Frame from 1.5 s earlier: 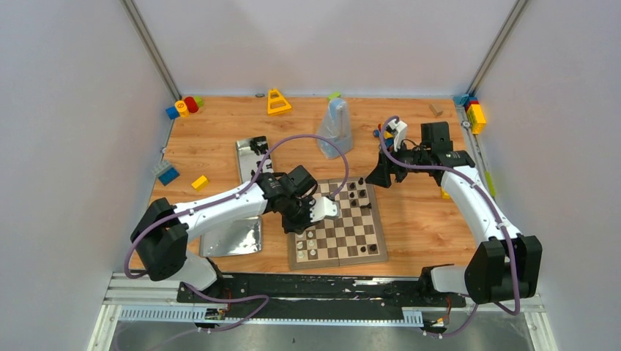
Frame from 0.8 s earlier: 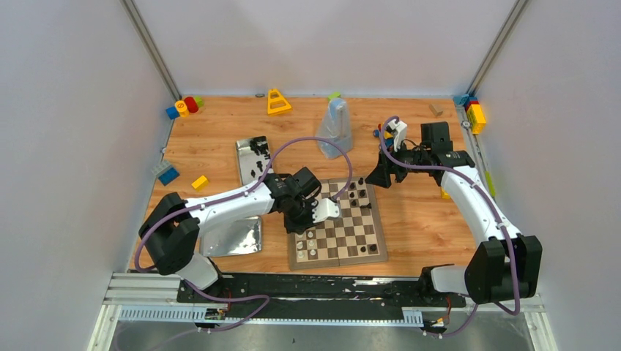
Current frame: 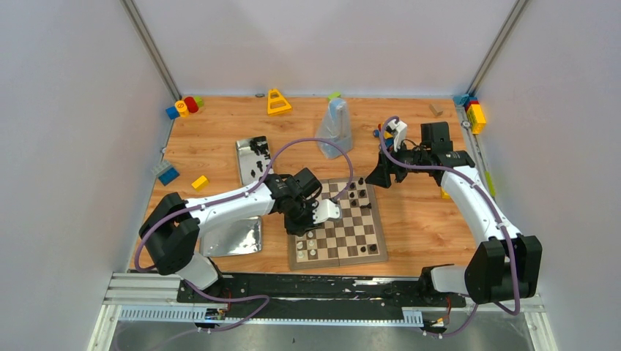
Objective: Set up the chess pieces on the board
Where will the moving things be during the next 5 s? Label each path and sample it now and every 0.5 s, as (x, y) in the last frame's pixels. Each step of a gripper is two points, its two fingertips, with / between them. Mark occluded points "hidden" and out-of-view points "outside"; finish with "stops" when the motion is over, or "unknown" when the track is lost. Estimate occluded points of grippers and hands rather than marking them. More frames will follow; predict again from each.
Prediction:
black chess piece: (366, 207) (366, 207) (366, 207) (366, 207) (364, 205) (360, 201) (342, 177) stops
robot's left gripper: (302, 230)/(302, 236) (301, 214)/(302, 231) (297, 199)/(300, 222) (295, 197)/(298, 220) (294, 195)/(298, 218) (290, 182)/(298, 201) (325, 170)/(332, 186) (335, 170)/(340, 181) (339, 174)/(341, 178) stops
robot's right gripper: (366, 180)/(375, 171) (368, 186)/(377, 178) (371, 204)/(377, 198) (367, 208)/(371, 203) (366, 207)/(368, 204) (361, 202)/(363, 199) (344, 176)/(346, 173) stops

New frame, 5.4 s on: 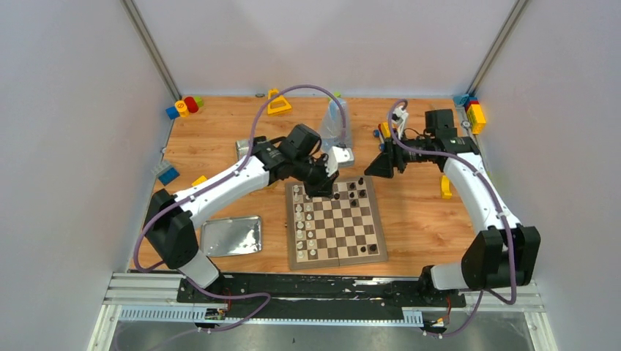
black chess piece: (336, 196) (339, 215) (341, 220) (339, 222) (339, 222) (339, 222) (339, 221) (342, 217) (354, 208) (364, 201) (364, 202)
robot's left gripper: (334, 196)/(334, 197) (339, 216)/(339, 217) (342, 219)/(342, 220) (341, 216)/(343, 223) (326, 198)/(330, 215) (282, 157)/(297, 176) (272, 150)/(289, 167) stops
robot's right gripper: (365, 171)/(371, 165) (399, 170)/(408, 164) (403, 171)/(411, 165) (402, 172)/(410, 167) (401, 173)/(410, 167) (353, 211)/(359, 199) (340, 224)/(345, 213) (339, 218)/(340, 216) (357, 203)/(358, 201) (364, 200)/(365, 198) (364, 200)/(365, 198)

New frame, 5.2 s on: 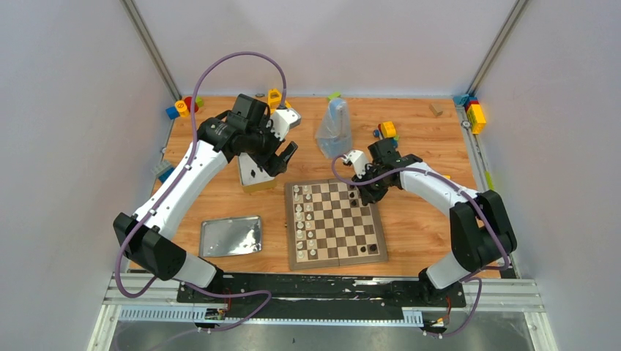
metal tin holding black chess pieces: (255, 164) (255, 164) (255, 164) (255, 164) (256, 170) (254, 183) (252, 195) (251, 193) (255, 175) stops
robot's left gripper: (268, 151)/(285, 169) (268, 151)/(285, 170) (256, 152)/(274, 170) (259, 171)/(266, 187) (270, 192)/(271, 196) (266, 217)/(266, 217) (264, 226)/(264, 226) (261, 223)/(261, 223) (267, 205)/(267, 205) (268, 200)/(268, 200) (267, 205)/(267, 205)
robot's right gripper: (364, 201)/(365, 199) (362, 202)/(367, 196) (366, 186)/(376, 175) (370, 185)/(381, 176) (371, 187)/(381, 179) stops

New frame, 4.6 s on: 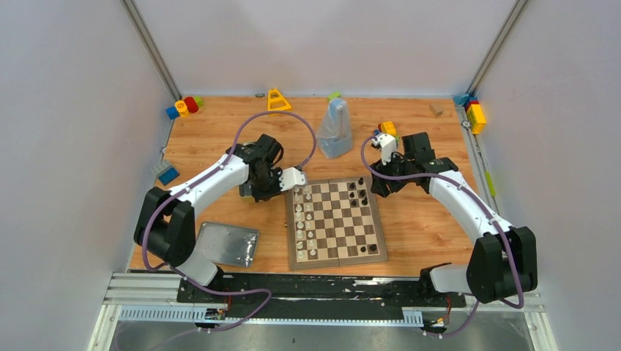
metal tin holding black chess pieces: (254, 171) (257, 175) (260, 180) (261, 184) (263, 188) (266, 191) (278, 188) (307, 184) (351, 192) (396, 201) (416, 206)
robot's left gripper: (267, 200)/(267, 200) (267, 207)/(267, 207) (265, 216)/(265, 216) (258, 234)/(258, 234) (259, 235)/(259, 235) (263, 233)/(263, 233) (268, 211)/(262, 237) (270, 192)/(268, 224) (275, 176)/(279, 206) (281, 172)/(287, 200) (280, 169)/(287, 196)
robot's right gripper: (372, 190)/(382, 182) (365, 182)/(375, 175) (317, 143)/(327, 134) (287, 156)/(295, 142) (277, 180)/(282, 166) (281, 173)/(281, 173) (288, 175)/(288, 174) (326, 161)/(326, 160) (402, 168)/(403, 167) (437, 185)/(438, 184) (433, 182)/(433, 181)

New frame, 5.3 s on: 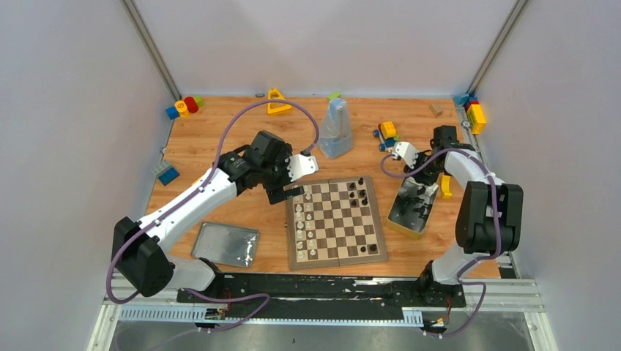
black chess pawn: (403, 212) (400, 214) (395, 213) (392, 211) (392, 211) hidden hidden hidden hidden (361, 236) (361, 236)
robot's left gripper: (279, 167)/(287, 194) (280, 165)/(288, 192) (279, 162)/(288, 189) (270, 155)/(283, 180) (270, 156)/(284, 180) (269, 158)/(284, 181) (269, 159)/(284, 183) (268, 159)/(283, 183) (259, 156)/(276, 178) (246, 152)/(266, 171) (247, 152)/(267, 171)
robot's right gripper: (417, 181)/(419, 177) (403, 182)/(404, 178) (388, 177)/(390, 170) (392, 177)/(400, 167) (389, 207)/(396, 200) (390, 212)/(395, 207) (390, 213)/(393, 211) (394, 202)/(395, 201) (370, 195)/(370, 194) (358, 232)/(359, 230) (360, 236)/(360, 235)

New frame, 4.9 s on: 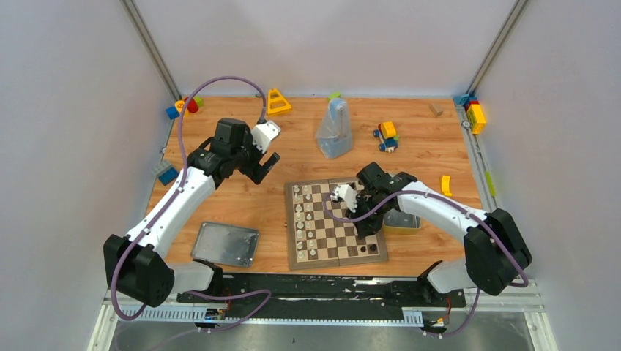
robot's right gripper: (360, 236)/(360, 235) (360, 237)/(361, 236) (361, 240)/(361, 238) (360, 242)/(363, 232) (378, 212)/(384, 204) (396, 203)/(404, 197) (401, 198)/(408, 193) (403, 198)/(406, 195) (401, 193)/(405, 191) (395, 191)/(407, 188) (395, 193)/(403, 190)

